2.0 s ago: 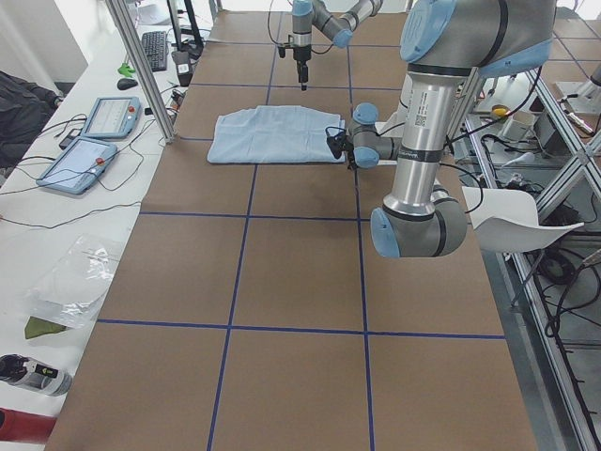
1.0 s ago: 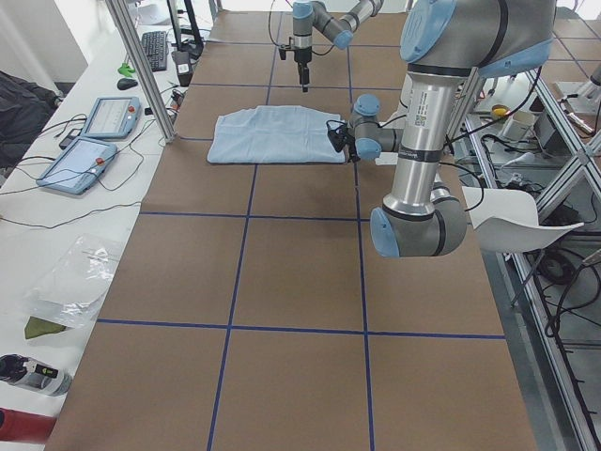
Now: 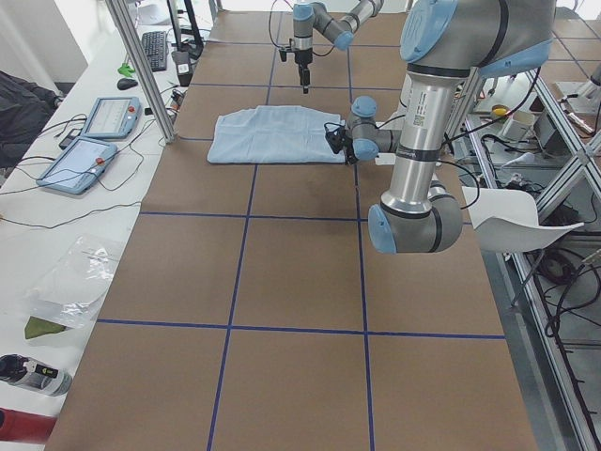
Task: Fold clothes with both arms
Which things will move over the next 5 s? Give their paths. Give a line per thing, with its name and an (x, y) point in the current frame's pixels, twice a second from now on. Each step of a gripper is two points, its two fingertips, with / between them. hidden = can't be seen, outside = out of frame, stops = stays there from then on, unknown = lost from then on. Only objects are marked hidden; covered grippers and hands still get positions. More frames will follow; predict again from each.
robot's left gripper: (346, 163)/(339, 151) (346, 165)/(339, 153) (346, 164)/(340, 153) (344, 162)/(340, 154) (342, 160)/(339, 155) (339, 153)/(339, 153) stops
robot's right gripper: (306, 93)/(303, 86) (306, 93)/(303, 86) (306, 93)/(303, 86) (306, 93)/(303, 86) (306, 93)/(303, 86) (306, 94)/(304, 86) (318, 107)/(322, 99) (333, 119)/(342, 111) (335, 122)/(347, 114) stops

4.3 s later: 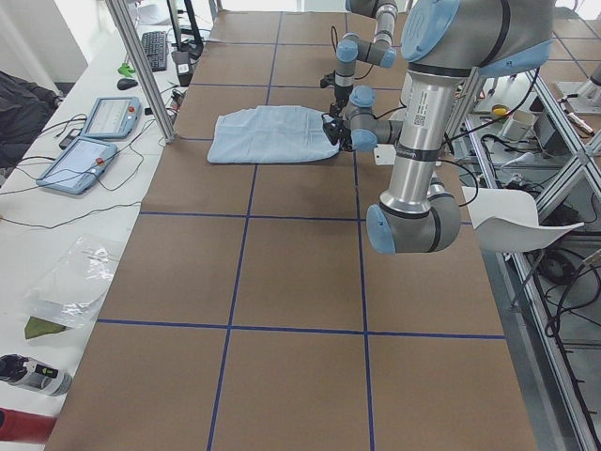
light blue garment: (274, 135) (274, 135) (274, 135) (274, 135) (275, 135) (277, 135) (279, 135) (292, 136) (304, 136) (302, 138) (298, 140)
robot's left gripper: (340, 149)/(340, 149) (340, 150)/(340, 150) (340, 150)/(340, 150) (340, 150)/(340, 150) (340, 151)/(340, 150) (340, 149)/(340, 149) (347, 140)/(346, 140) (355, 130)/(355, 130) (370, 118)/(370, 117) (359, 113)/(359, 113) (327, 117)/(327, 116)
robot's right gripper: (336, 124)/(347, 115) (336, 125)/(347, 117) (337, 127)/(345, 120) (337, 127)/(344, 122) (340, 124)/(340, 124) (339, 123)/(339, 122) (342, 115)/(342, 115) (351, 101)/(351, 101) (358, 84)/(358, 84) (339, 89)/(339, 89) (309, 88)/(309, 88)

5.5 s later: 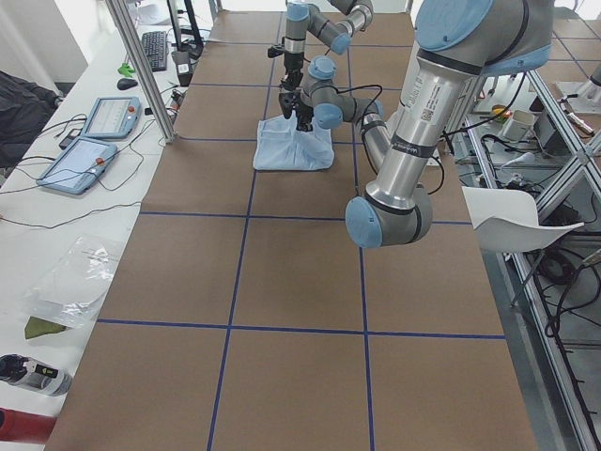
robot's left gripper: (298, 130)/(298, 130) (277, 143)/(277, 143) (268, 150)/(268, 150) (267, 149)/(267, 149) (267, 153)/(266, 147) (266, 161)/(260, 142) (258, 173)/(255, 152) (237, 194)/(241, 173) (221, 247)/(235, 223) (238, 303)/(251, 273) (247, 321)/(258, 289)
robot's right gripper: (291, 99)/(291, 99) (282, 106)/(282, 106) (276, 113)/(276, 113) (271, 115)/(271, 115) (262, 119)/(272, 114) (258, 115)/(269, 109) (255, 91)/(262, 82) (256, 52)/(257, 41) (269, 23)/(268, 14) (287, 12)/(286, 5) (296, 9)/(296, 2)

